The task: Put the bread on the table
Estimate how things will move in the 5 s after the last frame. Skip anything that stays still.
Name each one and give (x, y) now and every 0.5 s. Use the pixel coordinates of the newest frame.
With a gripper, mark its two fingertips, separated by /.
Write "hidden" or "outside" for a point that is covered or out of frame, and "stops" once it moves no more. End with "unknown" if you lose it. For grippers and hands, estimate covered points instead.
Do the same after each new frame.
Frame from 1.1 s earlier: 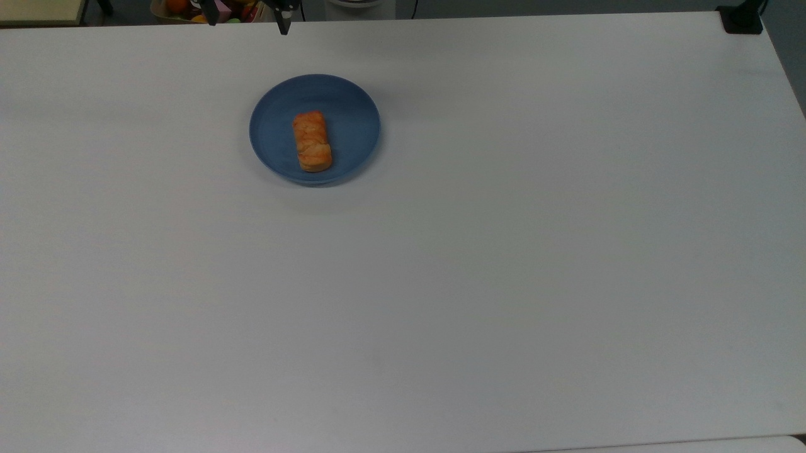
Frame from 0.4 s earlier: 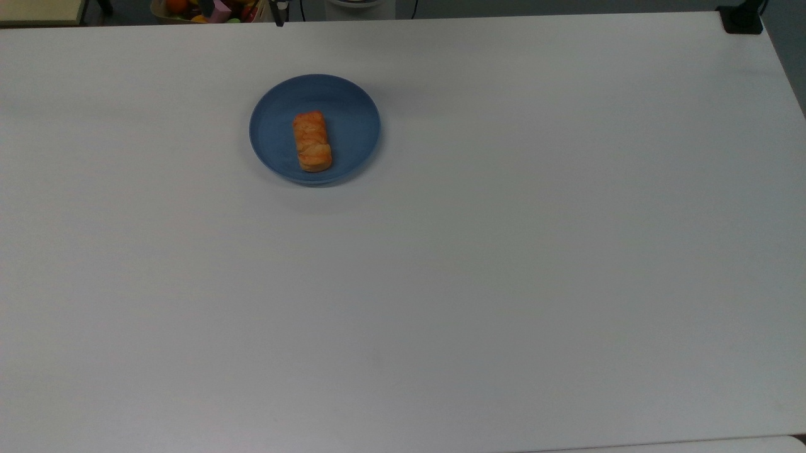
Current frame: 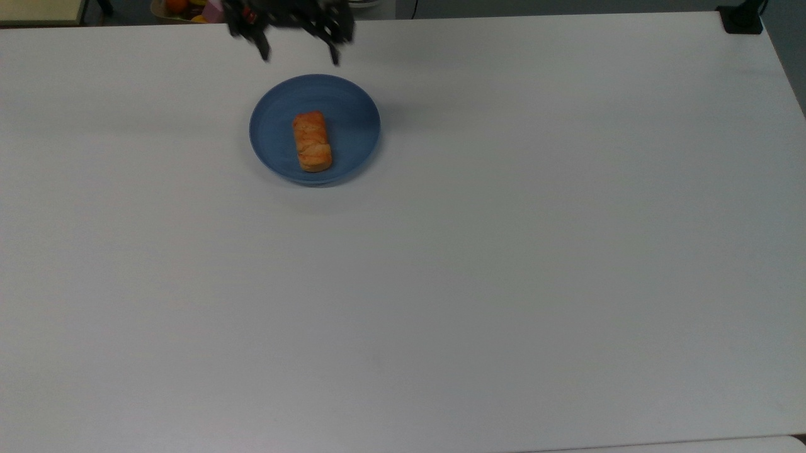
golden bread roll: (312, 141) (312, 141) (312, 141) (289, 124) (186, 106) (79, 155) (52, 217) (57, 236) stops
gripper: (267, 56)/(329, 60) (304, 126)/(357, 130) (299, 152)/(333, 154) (295, 143)/(309, 144) (185, 97)/(194, 97) (64, 159)/(72, 161) (53, 224)/(61, 226) (23, 233)/(74, 245) (1, 225)/(63, 243) (74, 162)/(138, 176) (198, 46)/(263, 54)

